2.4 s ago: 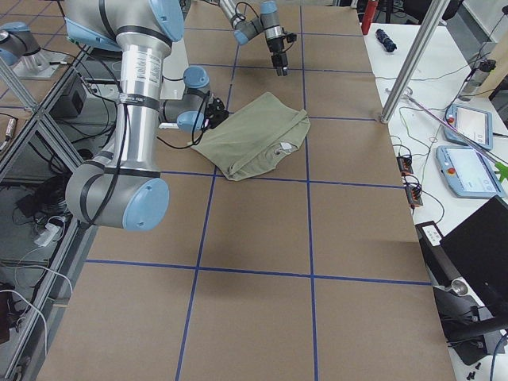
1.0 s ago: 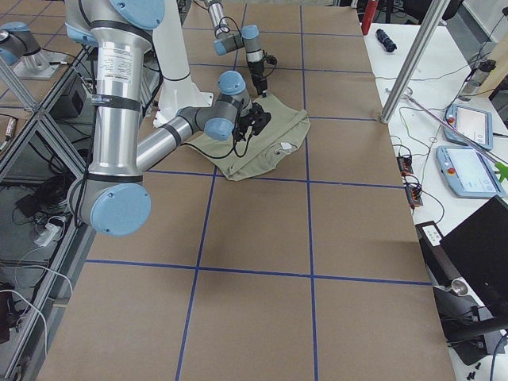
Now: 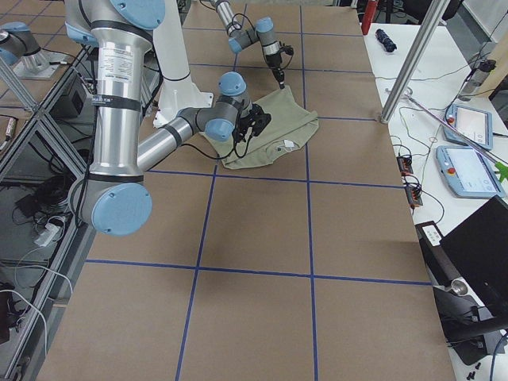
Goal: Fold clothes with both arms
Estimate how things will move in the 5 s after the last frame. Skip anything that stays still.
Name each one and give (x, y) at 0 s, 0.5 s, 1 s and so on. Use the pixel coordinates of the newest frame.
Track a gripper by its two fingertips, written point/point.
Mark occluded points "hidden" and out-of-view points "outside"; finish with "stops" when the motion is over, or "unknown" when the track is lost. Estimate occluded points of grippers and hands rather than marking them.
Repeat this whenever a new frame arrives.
olive green shirt: (264, 129) (280, 123) (295, 117) (302, 113) (302, 113) (302, 113) (302, 113) (302, 113) (301, 114) stops
robot's left gripper: (281, 90)/(281, 90) (319, 83)/(319, 83) (342, 83)/(343, 83) (328, 69)/(330, 72) (311, 57)/(313, 59) (309, 55)/(310, 57) stops
robot's right gripper: (258, 124)/(245, 141) (261, 123)/(247, 139) (264, 124)/(250, 140) (271, 117)/(259, 133) (270, 108)/(261, 122) (263, 107)/(264, 119) (255, 112)/(260, 120) (251, 117)/(255, 122) (254, 121)/(254, 121) (251, 127)/(251, 128) (244, 126)/(246, 130)

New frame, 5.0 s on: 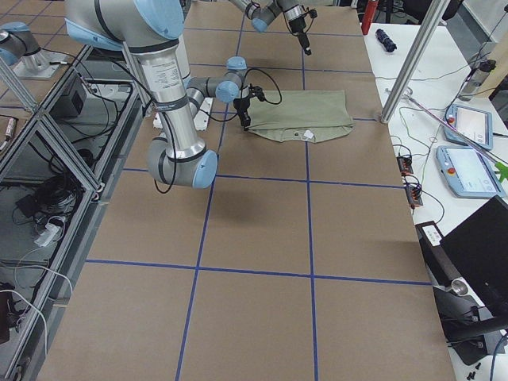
robot's right gripper: (244, 127)/(246, 130) (250, 120)/(256, 130) (262, 120)/(268, 130) (265, 124)/(272, 133) (266, 127)/(273, 136) (265, 136)/(273, 145) (280, 125)/(288, 134) (297, 121)/(304, 130) (309, 129)/(316, 138) (325, 133)/(333, 143) (307, 122)/(309, 135)

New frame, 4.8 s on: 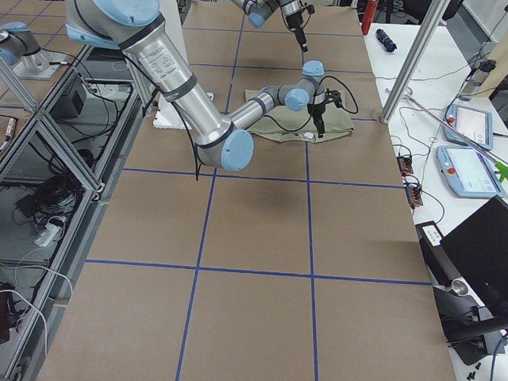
robot's right gripper: (316, 125)/(320, 137) (290, 116)/(286, 130) (266, 119)/(257, 132) (258, 121)/(248, 133) (258, 120)/(248, 131) (256, 119)/(246, 131) (256, 120)/(247, 131) (257, 121)/(248, 132) (256, 124)/(249, 132) (253, 128)/(252, 129) (253, 125)/(253, 126)

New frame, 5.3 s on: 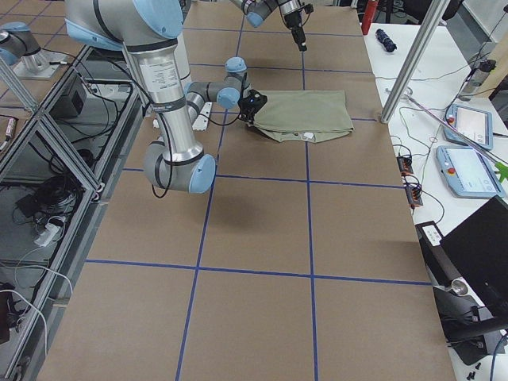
olive green shirt: (301, 115) (300, 115) (300, 115) (300, 115) (300, 115) (300, 115) (298, 115) (296, 114) (293, 114) stops
robot's left gripper: (302, 52)/(305, 52) (288, 63)/(292, 63) (260, 81)/(266, 81) (247, 88)/(254, 89) (244, 90)/(250, 92) (242, 92)/(247, 94) (245, 93)/(246, 94) (246, 90)/(246, 90) (234, 77)/(234, 77) (237, 64)/(237, 64) (272, 63)/(272, 63)
robot's right gripper: (253, 123)/(252, 124) (252, 123)/(252, 123) (252, 123)/(251, 124) (252, 123)/(251, 124) (252, 123)/(251, 123) (252, 122)/(251, 123) (251, 123)/(251, 123) (251, 122)/(250, 122) (239, 116)/(238, 116) (243, 103)/(242, 103) (276, 101)/(275, 101)

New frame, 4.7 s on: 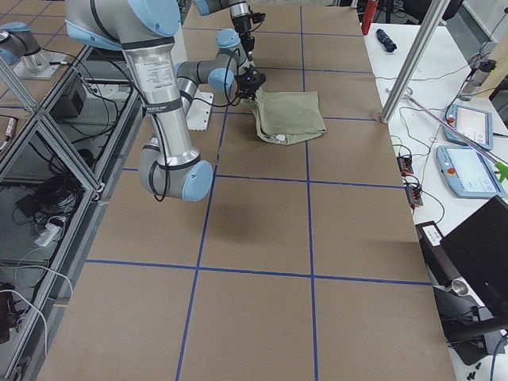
olive green shirt: (287, 114) (291, 114) (294, 114) (297, 116) stops
robot's left gripper: (251, 62)/(251, 62) (283, 64)/(283, 64) (298, 69)/(298, 69) (319, 77)/(319, 77) (328, 62)/(332, 65) (320, 45)/(320, 50) (316, 10)/(311, 16) outside outside outside outside
robot's right gripper: (255, 100)/(255, 100) (286, 103)/(286, 104) (305, 110)/(305, 110) (320, 121)/(318, 124) (344, 138)/(340, 153) (353, 165)/(353, 184) (361, 198)/(367, 222) (344, 220)/(351, 247) (318, 230)/(322, 257) (300, 234)/(303, 261) (298, 231)/(299, 257)

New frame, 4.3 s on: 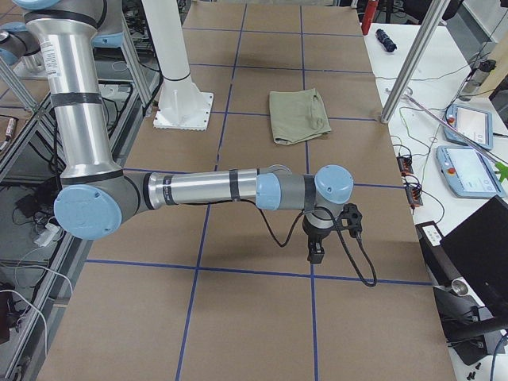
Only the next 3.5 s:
robot's left gripper: outside outside outside outside outside/(273, 1) outside/(276, 1) outside/(281, 3) outside/(282, 4)
robot's right gripper: (307, 231)/(310, 259) (296, 233)/(299, 259) (300, 230)/(301, 256) (297, 233)/(297, 259) (293, 234)/(293, 260) stops

